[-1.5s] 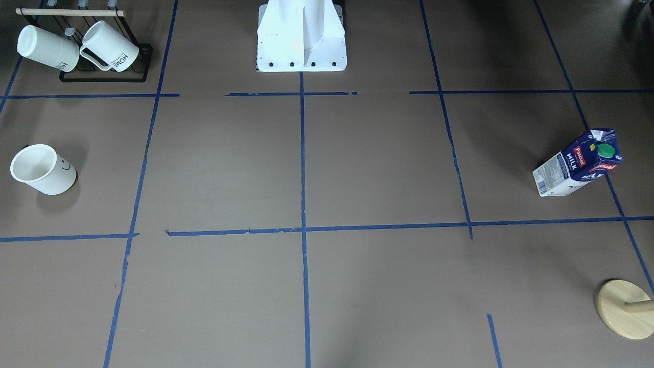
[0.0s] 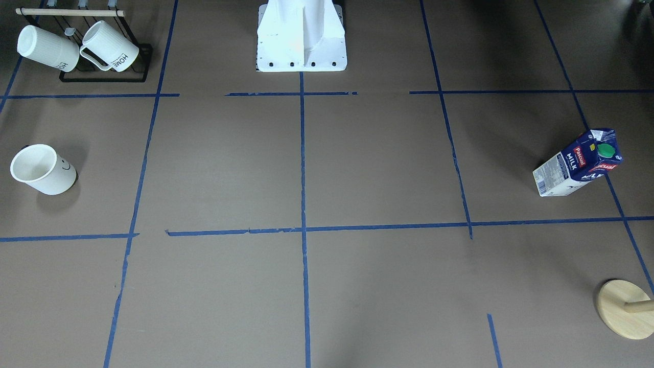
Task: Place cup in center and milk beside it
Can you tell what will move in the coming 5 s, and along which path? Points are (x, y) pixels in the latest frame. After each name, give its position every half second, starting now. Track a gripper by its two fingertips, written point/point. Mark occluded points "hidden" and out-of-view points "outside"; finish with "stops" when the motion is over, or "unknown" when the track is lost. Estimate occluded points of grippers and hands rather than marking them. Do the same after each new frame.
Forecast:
white mug with black handle: (43, 170) (43, 170) (43, 170) (43, 170) (43, 170) (43, 170) (45, 170) (47, 169) (68, 161) (110, 157) (182, 168)
robot's right gripper: outside outside outside outside (7, 165)/outside (30, 169)/outside (38, 170)/(6, 170) (29, 171)/(25, 172) (30, 160)/(28, 161) (91, 151)/(89, 151) (196, 160)/(194, 159)

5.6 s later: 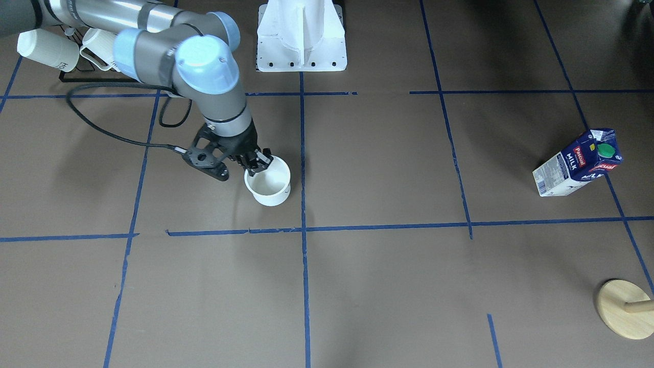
white mug with black handle: (268, 181) (282, 182) stops
blue and white milk carton: (577, 164) (577, 164) (577, 164) (577, 164) (577, 164) (577, 164) (577, 164) (577, 164) (577, 164) (577, 164) (548, 159)
robot's left gripper: outside outside outside outside outside outside (646, 131)/(606, 130) (632, 139)/(593, 139) (623, 150)/(585, 150) (614, 153)/(578, 153) (603, 150)/(586, 150)
robot's right gripper: (251, 172)/(249, 171) (271, 175)/(268, 174) (273, 173)/(270, 172) (279, 176)/(256, 166) (267, 173)/(232, 162) (214, 165)/(173, 160) (138, 164)/(90, 163) (92, 164)/(42, 166) (56, 163)/(5, 166) (40, 161)/outside (40, 161)/outside

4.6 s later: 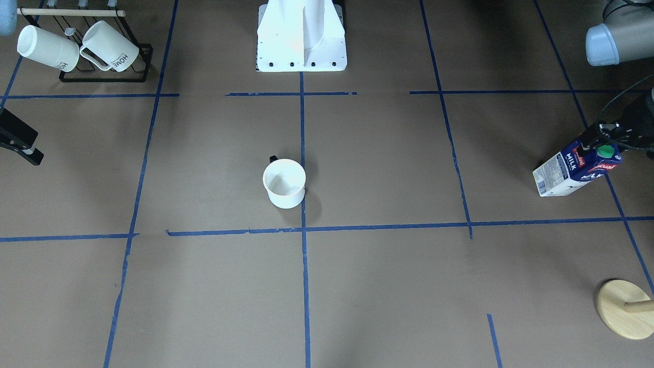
blue and white milk carton: (577, 164) (539, 157) (501, 151) (449, 151) (351, 175) (335, 175) (328, 169) stops
robot's left gripper: (612, 153)/(579, 153) (603, 146)/(586, 146) (589, 132)/(569, 132) (474, 130)/(455, 132) (369, 160)/(351, 162) (347, 164)/(329, 167) (339, 160)/(321, 162) (344, 156)/(314, 159) (349, 145)/(307, 149) (391, 120)/(346, 123) (535, 121)/(488, 119)
robot's right gripper: (39, 161)/outside (40, 161)/outside (34, 156)/outside outside outside outside outside outside outside outside outside

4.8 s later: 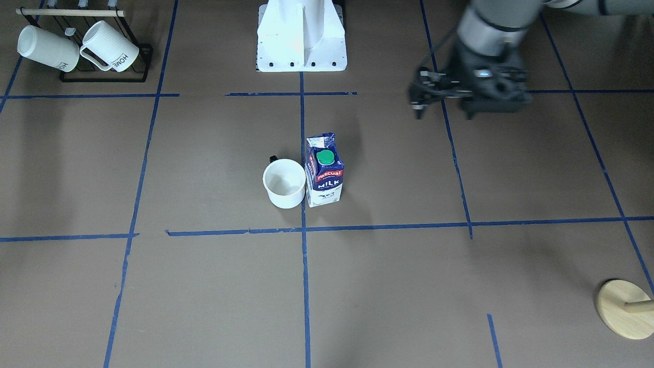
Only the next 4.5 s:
robot's left gripper: (460, 118)/(414, 118) (611, 121)/(563, 117) outside/(645, 121) outside outside outside outside stops

